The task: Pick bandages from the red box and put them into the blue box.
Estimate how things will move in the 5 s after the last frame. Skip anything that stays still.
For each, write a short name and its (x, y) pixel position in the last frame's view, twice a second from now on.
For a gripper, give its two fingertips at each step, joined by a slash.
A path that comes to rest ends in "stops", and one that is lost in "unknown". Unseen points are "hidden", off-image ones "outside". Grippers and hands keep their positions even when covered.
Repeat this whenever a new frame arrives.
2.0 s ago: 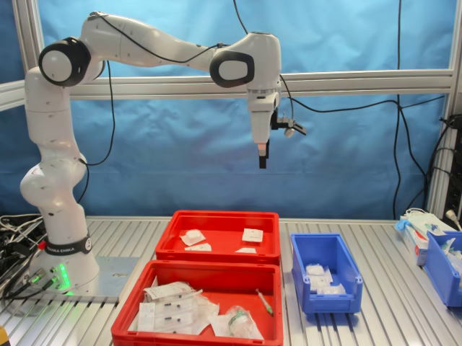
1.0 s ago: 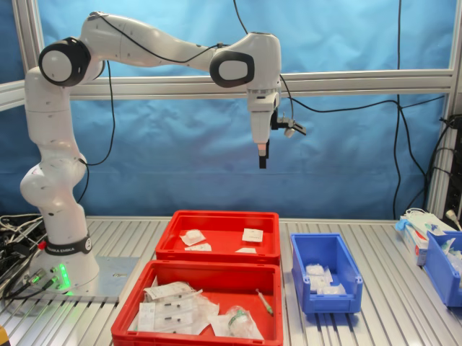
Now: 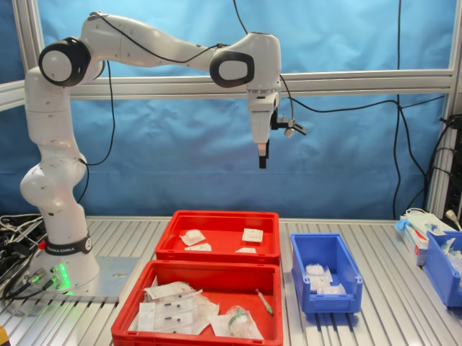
gripper: (263, 162)/(266, 154) (263, 162)/(266, 154) (263, 162)/(266, 154) (273, 166)/(274, 157) (277, 188)/(276, 178) (272, 207)/(271, 197) (271, 213)/(268, 203) (264, 215)/(259, 205) (262, 221)/(257, 212) (260, 229)/(256, 219) (259, 231)/(255, 222)

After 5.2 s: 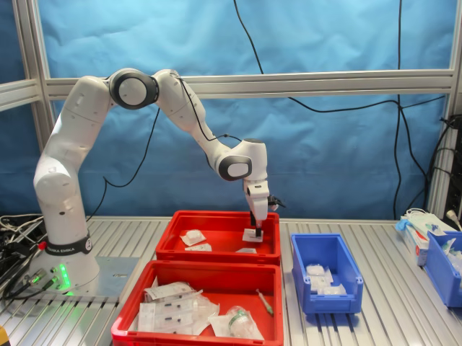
white square bandage packet: (253, 235) (253, 235) (253, 235) (253, 235) (254, 234) (254, 233) (254, 229) (254, 228) (256, 223) (263, 206) (279, 188)
gripper: (259, 232)/(254, 222) (257, 232)/(255, 222) (253, 236)/(252, 226) (252, 237)/(251, 227) (255, 237)/(253, 227) (256, 237)/(254, 227) (256, 232)/(255, 226) (256, 229)/(255, 227) (257, 227)/(257, 225) (264, 208)/(263, 206) (280, 186)/(281, 184)

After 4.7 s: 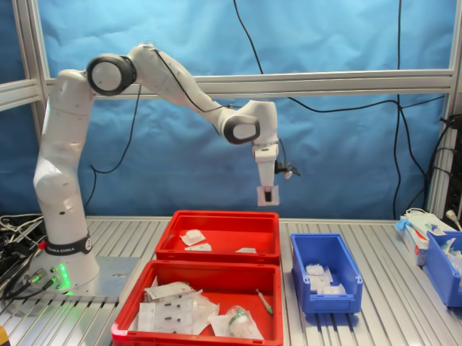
white square bandage packet: (268, 195) (287, 184) (309, 185) (315, 197) (321, 209) (326, 226) (326, 267) (326, 275) stops
gripper: (269, 197)/(269, 196) (286, 185)/(287, 184) (310, 185)/(310, 184) (323, 198)/(323, 197) (325, 207)/(325, 206) (328, 204)/(328, 202) stops

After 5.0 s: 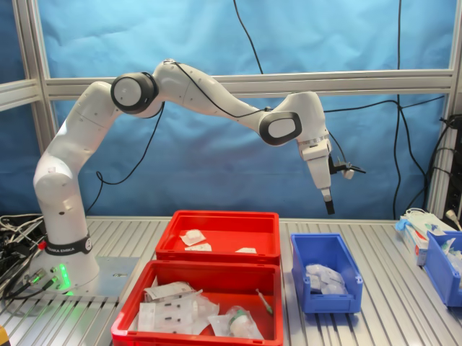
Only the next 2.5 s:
gripper: (329, 206)/(328, 199) (327, 203)/(327, 196) (314, 181)/(316, 173) (283, 167)/(285, 158) (271, 161)/(274, 152) (260, 160)/(264, 151)

